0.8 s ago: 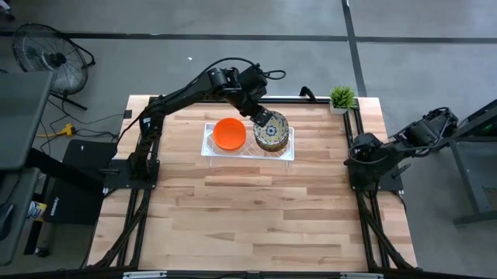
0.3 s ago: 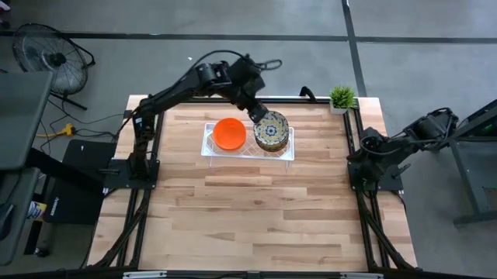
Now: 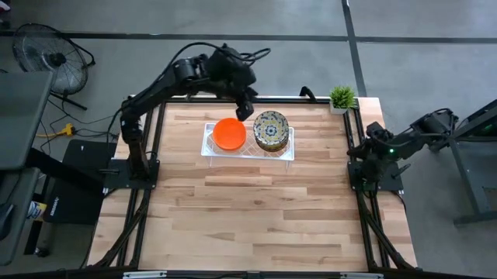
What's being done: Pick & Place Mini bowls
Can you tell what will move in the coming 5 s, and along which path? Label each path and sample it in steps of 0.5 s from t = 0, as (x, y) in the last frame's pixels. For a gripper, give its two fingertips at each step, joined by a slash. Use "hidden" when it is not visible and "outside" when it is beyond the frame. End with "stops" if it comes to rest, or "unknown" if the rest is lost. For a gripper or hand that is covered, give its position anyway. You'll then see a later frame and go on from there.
robot's left gripper: (257, 94)/(259, 99) (244, 91)/(244, 98) (236, 100)/(235, 107) (224, 130)/(222, 137) (186, 132)/(186, 139) (181, 139)/(181, 145) (190, 148)/(189, 154) (195, 151)/(194, 157) stops
robot's right gripper: (347, 154)/(347, 154) (356, 133)/(356, 133) (360, 116)/(360, 116) (336, 131)/(336, 131) (338, 134)/(338, 134) (336, 142)/(336, 142) (325, 139)/(325, 139) (318, 137)/(318, 137) stops

